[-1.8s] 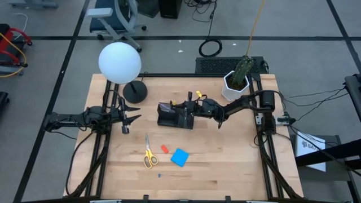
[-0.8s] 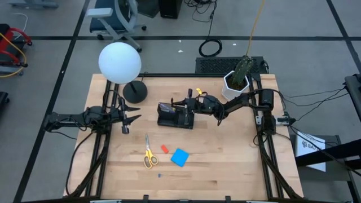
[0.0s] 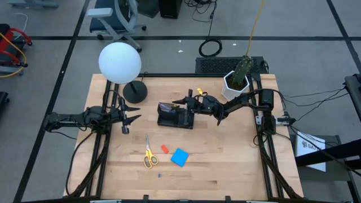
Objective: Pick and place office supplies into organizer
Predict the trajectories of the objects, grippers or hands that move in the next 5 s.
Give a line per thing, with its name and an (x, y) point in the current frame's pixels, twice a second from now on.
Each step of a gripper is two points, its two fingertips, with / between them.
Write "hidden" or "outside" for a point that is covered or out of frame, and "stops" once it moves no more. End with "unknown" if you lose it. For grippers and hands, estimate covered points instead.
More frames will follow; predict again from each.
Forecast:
robot's left gripper: (140, 109)/(141, 115) (140, 109)/(141, 115) (140, 109)/(141, 115) (140, 109)/(141, 115) (140, 109)/(141, 115) (140, 109)/(141, 115) (140, 108)/(140, 114) (137, 106)/(137, 112) (137, 113)/(136, 119) (140, 117)/(138, 123) (157, 135)/(156, 142)
robot's right gripper: (171, 106)/(172, 102) (171, 106)/(172, 102) (166, 100)/(167, 97) (164, 109)/(165, 106) (169, 112)/(169, 109) (179, 118)/(179, 114) (181, 124)/(181, 120) stops

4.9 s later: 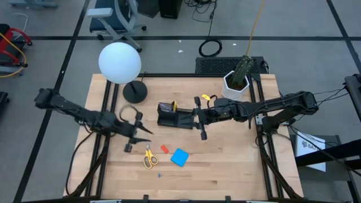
robot's left gripper: (154, 134)/(152, 141) (165, 143)/(163, 148) (168, 149)/(166, 154) (174, 157)/(172, 161) (173, 159)/(171, 164) (173, 155)/(171, 160) (173, 156)/(171, 161) (174, 155)/(172, 160) (174, 156)/(172, 161) (178, 157)/(176, 162) (178, 156)/(176, 160)

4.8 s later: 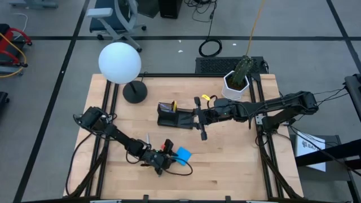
blue sticky note pad: (182, 156) (183, 155) (184, 155) (185, 155) (185, 155) (185, 152) (183, 147) (183, 140) (182, 131) (184, 123) (185, 117)
robot's left gripper: (177, 155)/(175, 159) (179, 156)/(177, 161) (182, 157)/(180, 161) (183, 157)/(181, 161) (182, 159)/(182, 160) (181, 159)/(181, 159) (182, 151)/(182, 151) (182, 144)/(182, 144) (182, 135)/(182, 135) (183, 126)/(183, 126) (184, 121)/(184, 121)
robot's right gripper: (181, 124)/(181, 120) (181, 124)/(181, 120) (181, 124)/(181, 120) (181, 124)/(181, 120) (181, 124)/(181, 120) (181, 124)/(181, 120) (181, 124)/(181, 120) (182, 123)/(182, 120) (189, 123)/(188, 120) (190, 126)/(190, 122) (190, 126)/(190, 122)

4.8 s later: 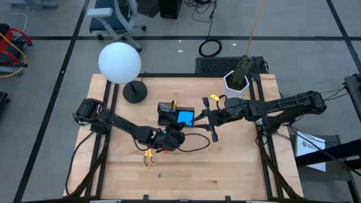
robot's left gripper: (185, 122)/(185, 122) (185, 120)/(185, 120) (185, 116)/(185, 116) (185, 117)/(185, 117) (186, 116)/(186, 119) (186, 114)/(187, 119) (182, 115)/(183, 122) (175, 118)/(176, 125) (164, 114)/(167, 122) (159, 129)/(160, 138) (152, 144)/(150, 153)

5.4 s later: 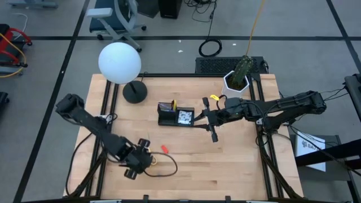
yellow-handled scissors: (149, 153) (149, 153) (149, 153) (149, 153) (147, 153) (145, 153) (146, 153) (148, 152) (155, 143) (164, 124) (168, 109)
robot's left gripper: (148, 157)/(145, 166) (147, 160)/(143, 168) (148, 164)/(144, 171) (147, 164)/(143, 171) (148, 163)/(145, 169) (147, 165)/(147, 166) (149, 166)/(148, 167) (153, 166)/(153, 166) (160, 154)/(159, 154) (170, 135)/(169, 135) (176, 116)/(176, 116)

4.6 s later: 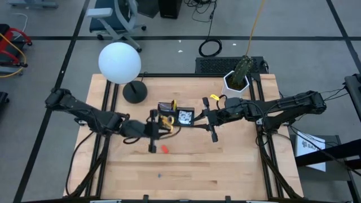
yellow-handled scissors: (165, 120) (169, 107) (166, 100) (161, 98) (162, 101) (162, 101) (164, 102) (165, 103) (164, 102) (167, 105) (170, 108)
robot's left gripper: (172, 130)/(172, 131) (176, 113)/(176, 113) (168, 103)/(168, 103) (159, 98)/(159, 99) (162, 102)/(162, 103) (163, 101)/(163, 102) (165, 102)/(165, 104) (165, 102)/(165, 104) (163, 98)/(164, 101) (164, 100)/(165, 103) (164, 101)/(165, 104)

